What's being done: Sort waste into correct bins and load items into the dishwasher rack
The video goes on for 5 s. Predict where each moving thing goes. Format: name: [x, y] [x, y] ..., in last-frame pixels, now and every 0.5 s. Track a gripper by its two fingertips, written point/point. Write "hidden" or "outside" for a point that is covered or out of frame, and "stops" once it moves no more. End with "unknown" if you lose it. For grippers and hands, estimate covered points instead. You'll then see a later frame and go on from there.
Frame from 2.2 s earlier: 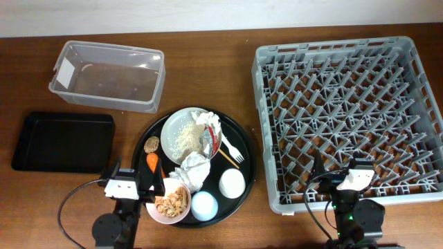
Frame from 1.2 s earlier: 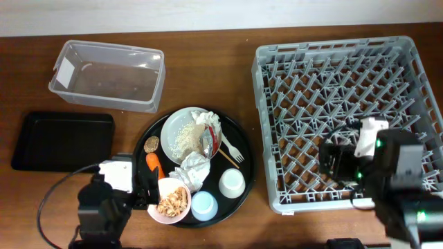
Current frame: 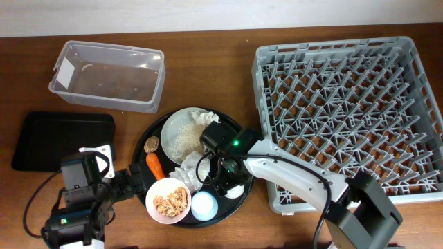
white cup: [232, 185] [232, 185] [348, 104] [413, 152] [407, 157] stops
light blue cup: [204, 206] [204, 206] [204, 206] [204, 206] [204, 206] [205, 207] [206, 207] [207, 205] [209, 202] [244, 186] [331, 151]
robot's right gripper: [221, 188]/[246, 176] [227, 186]/[241, 179] [341, 99]/[359, 104] [412, 140]/[427, 153] [390, 111]/[422, 136] [208, 194]/[234, 169] [189, 215]/[212, 188] [195, 212]/[211, 194] [197, 210]/[210, 195] [222, 169]/[238, 158] [399, 92]/[418, 102]

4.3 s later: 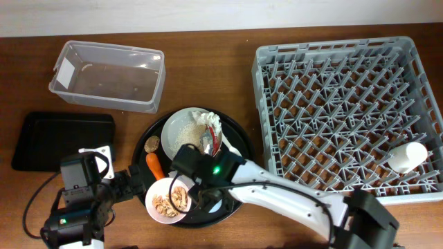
light blue cup: [210, 201] [296, 165] [383, 130] [397, 123] hidden hidden hidden hidden hidden hidden hidden
pink bowl: [168, 201] [168, 201] [168, 201] [168, 201] [168, 201] [168, 201] [167, 200] [167, 199] [161, 193] [113, 158] [71, 130]
pile of peanut shells: [170, 203] [170, 203] [170, 203] [170, 203] [170, 203] [170, 203] [170, 202] [169, 202] [163, 196] hidden hidden
robot's left gripper: [103, 182]/[139, 172] [103, 183]/[139, 172] [103, 183]/[139, 172] [103, 183]/[139, 172] [111, 175]/[146, 166] [166, 187]/[199, 192] [179, 196]/[202, 200] [188, 196]/[193, 197] [183, 196]/[183, 196] [156, 159]/[156, 159] [93, 119]/[93, 119]
robot's right gripper: [200, 201]/[214, 187] [329, 92]/[350, 94] [402, 108]/[418, 119] [386, 97]/[413, 117] [291, 115]/[323, 115] [291, 117]/[324, 116] [291, 121]/[323, 120] stops

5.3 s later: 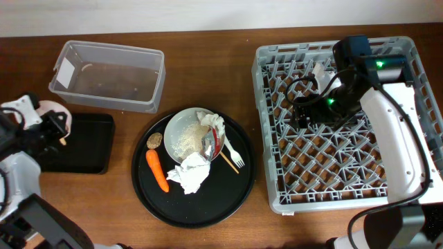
pink bowl: [51, 120] [38, 111] [67, 108] [119, 122] [197, 176] [213, 178] [215, 172] [224, 144] hidden hidden [397, 50]
pile of peanut shells: [57, 131] [60, 145] [61, 143] [61, 143] [61, 143] [61, 143] hidden hidden hidden hidden hidden
robot's left gripper: [67, 115]/[67, 115] [52, 113]/[52, 113] [56, 109]/[56, 109] [146, 122]/[146, 122] [208, 187]/[211, 189] [116, 150]/[152, 144] [100, 157]/[135, 145] stops
robot's right gripper: [292, 124]/[324, 123] [292, 124]/[324, 123] [293, 126]/[325, 125] [295, 132]/[328, 131] [295, 134]/[328, 133] [256, 153]/[286, 139] [224, 181]/[245, 170] [227, 177]/[228, 176] [301, 88]/[301, 87] outside [405, 59]/[405, 59]

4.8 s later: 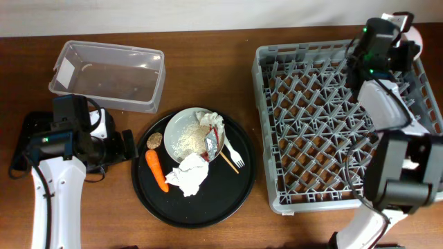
pink bowl: [408, 44] [386, 57] hidden hidden [370, 75] stops
large crumpled white napkin: [188, 174] [188, 174] [188, 174] [188, 174] [182, 163] [165, 135] [148, 106] [138, 89] stops
red and silver wrapper: [211, 142] [211, 142] [211, 142] [211, 142] [211, 143] [210, 144] [209, 146] [197, 140] [153, 114] [109, 88] [100, 83]
robot's left gripper: [100, 160]/[135, 148] [100, 160]/[135, 148] [100, 159]/[135, 147] [141, 155]/[176, 155] [188, 186]/[190, 187] [127, 76]/[127, 76] [160, 103]/[184, 103] [214, 144]/[214, 144] [126, 62]/[126, 62] [195, 104]/[218, 108] [209, 122]/[209, 122]
robot's right gripper: [418, 49]/[418, 49] [380, 67]/[389, 65] [346, 73]/[384, 71] [302, 140]/[336, 141] stops

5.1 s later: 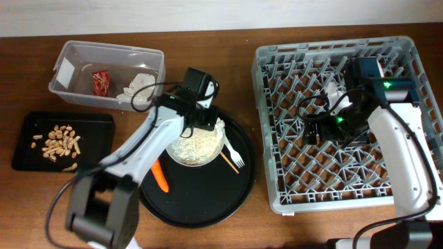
small crumpled white tissue: [212, 121] [212, 121] hidden hidden hidden [110, 82] [110, 82] hidden hidden [113, 83] [113, 83]
red and silver wrapper: [100, 83] [100, 83] [100, 83] [96, 84] [92, 84] stops
orange carrot: [156, 170] [156, 170] [156, 170] [156, 170] [156, 170] [153, 150] [144, 98] [142, 78] [147, 79] stops
robot's left gripper: [208, 119]/[208, 119] [206, 124]/[218, 127] [210, 120]/[210, 120] [113, 67]/[118, 65] [132, 163]/[164, 149] [151, 180]/[163, 174] [138, 100]/[146, 97] [142, 84]/[148, 79] [135, 100]/[150, 91] [205, 157]/[217, 163] [206, 165]/[214, 169]

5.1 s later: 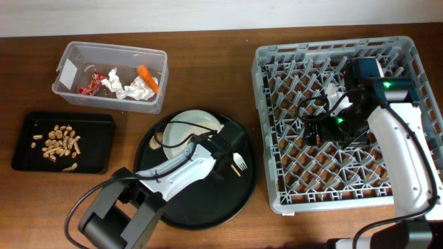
grey plate: [193, 139] [163, 147] [124, 140] [98, 136] [91, 129] [128, 139] [164, 150] [201, 161] [201, 161] [260, 102] [307, 54]
pile of white rice: [195, 144] [166, 144] [126, 142] [100, 144] [90, 147] [89, 145] [88, 144] stops
white plastic fork: [233, 149] [219, 134] [216, 137] stops
wooden chopstick: [216, 147] [202, 143] stops
round brown food scrap: [156, 141] hidden [147, 172] stops
robot's left gripper: [208, 164]/[212, 167] [206, 162]/[206, 162] [145, 144]/[145, 144] [127, 128]/[127, 128] [106, 115]/[106, 115] [76, 104]/[76, 104] [161, 122]/[161, 122] [173, 145]/[204, 151] [81, 160]/[116, 140] stops
robot's right gripper: [304, 141]/[338, 143] [304, 141]/[338, 143] [304, 141]/[338, 143] [304, 141]/[338, 143] [304, 142]/[338, 143] [304, 142]/[338, 143] [304, 142]/[338, 143] [301, 144]/[335, 145] [216, 174]/[241, 167] [223, 169]/[225, 169] [382, 62]/[382, 62]

